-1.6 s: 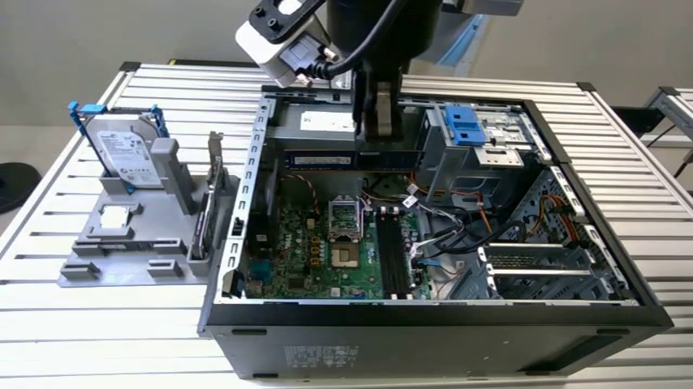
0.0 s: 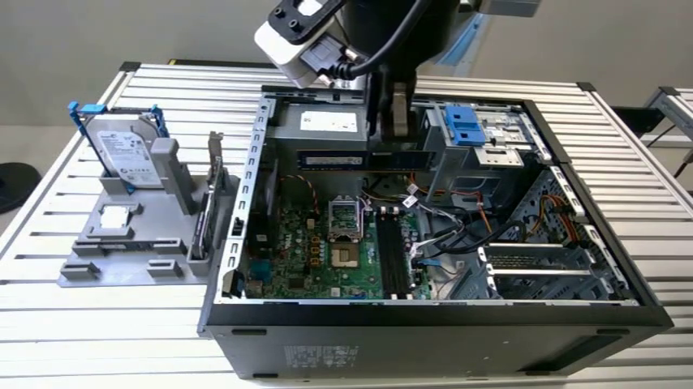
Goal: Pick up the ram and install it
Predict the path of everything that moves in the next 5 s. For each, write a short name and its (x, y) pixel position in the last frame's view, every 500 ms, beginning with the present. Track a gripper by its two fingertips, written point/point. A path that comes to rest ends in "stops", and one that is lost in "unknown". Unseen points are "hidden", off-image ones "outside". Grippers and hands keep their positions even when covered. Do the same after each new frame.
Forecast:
RAM stick: (366, 161) (370, 161) (373, 161) (377, 161) (379, 161) (380, 161) (380, 161) (380, 161) (382, 160) (385, 158) (390, 156)
gripper: (378, 162)/(378, 162) (381, 162)/(381, 162) (384, 162)/(384, 162) (388, 162)/(388, 162) (390, 162)/(390, 162) (390, 162)/(390, 162) (390, 162)/(390, 162) (390, 162)/(390, 162) (392, 160)/(392, 160) (396, 158)/(396, 158) (400, 156)/(400, 156)

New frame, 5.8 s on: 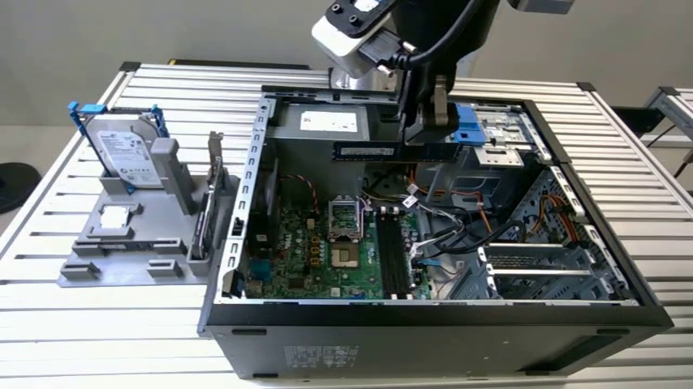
RAM stick: (397, 152) (401, 150) (404, 147) (408, 144) (410, 142) (413, 140) (415, 138) (416, 134) (417, 130) (416, 125) (416, 122)
gripper: (407, 153)/(407, 153) (411, 150)/(411, 150) (414, 148)/(414, 148) (417, 146)/(417, 146) (420, 144)/(420, 144) (423, 141)/(423, 141) (424, 139)/(424, 139) (424, 135)/(424, 135) (424, 130)/(424, 130) (423, 127)/(423, 127) (423, 123)/(423, 123)

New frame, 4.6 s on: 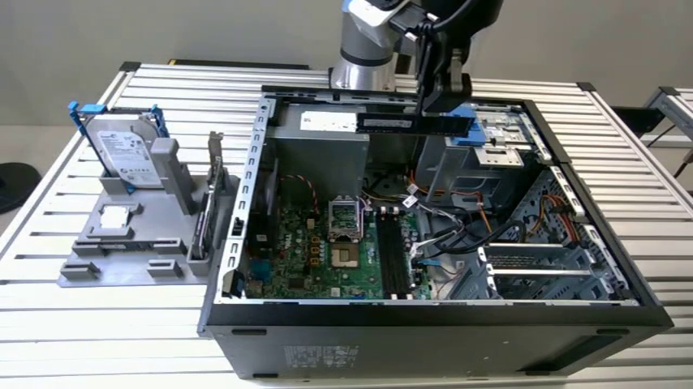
RAM stick: (416, 124) (416, 121) (416, 118) (416, 115) (416, 112) (416, 109) stops
gripper: (423, 126)/(423, 126) (423, 123)/(423, 123) (423, 120)/(423, 120) (424, 117)/(424, 117) (424, 114)/(424, 114) (423, 111)/(423, 111) stops

